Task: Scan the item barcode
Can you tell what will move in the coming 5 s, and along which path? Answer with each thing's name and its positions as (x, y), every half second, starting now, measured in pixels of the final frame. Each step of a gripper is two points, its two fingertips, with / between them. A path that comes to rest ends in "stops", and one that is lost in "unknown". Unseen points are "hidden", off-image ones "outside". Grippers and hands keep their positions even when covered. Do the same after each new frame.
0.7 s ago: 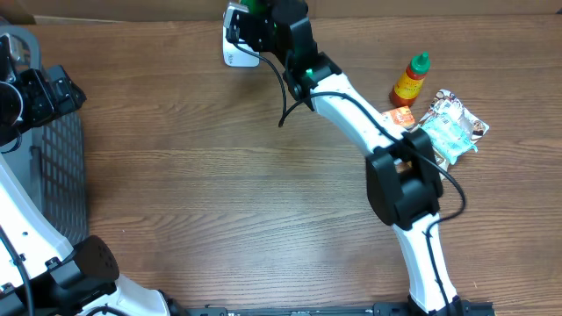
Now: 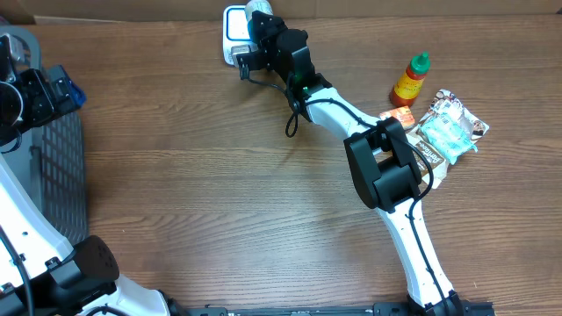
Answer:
white jar with green lid: (258, 16) (252, 13) (249, 21) (293, 68) (344, 118) (388, 153) (385, 158) stops
robot's right gripper: (260, 32)/(256, 15) (254, 24)/(251, 7) (251, 41)/(249, 21) (273, 28)/(295, 2) (316, 142)/(336, 130) (374, 146)/(406, 142) (375, 131)/(418, 126) (400, 146)/(453, 137) (441, 123)/(506, 116) (416, 158)/(470, 151) (397, 180)/(444, 172)

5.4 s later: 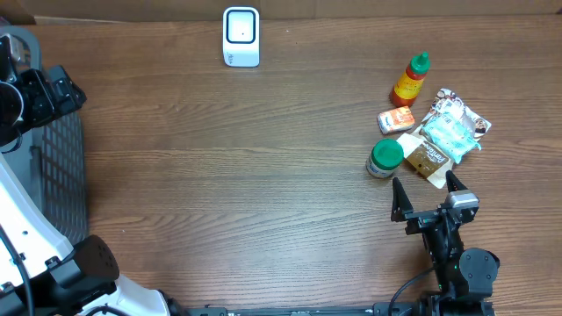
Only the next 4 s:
robot's left gripper: (36, 118)/(85, 94) (36, 118)/(85, 94) (54, 103)/(119, 95) (97, 121)/(160, 127) (131, 170)/(186, 178) (142, 180)/(192, 187) stops

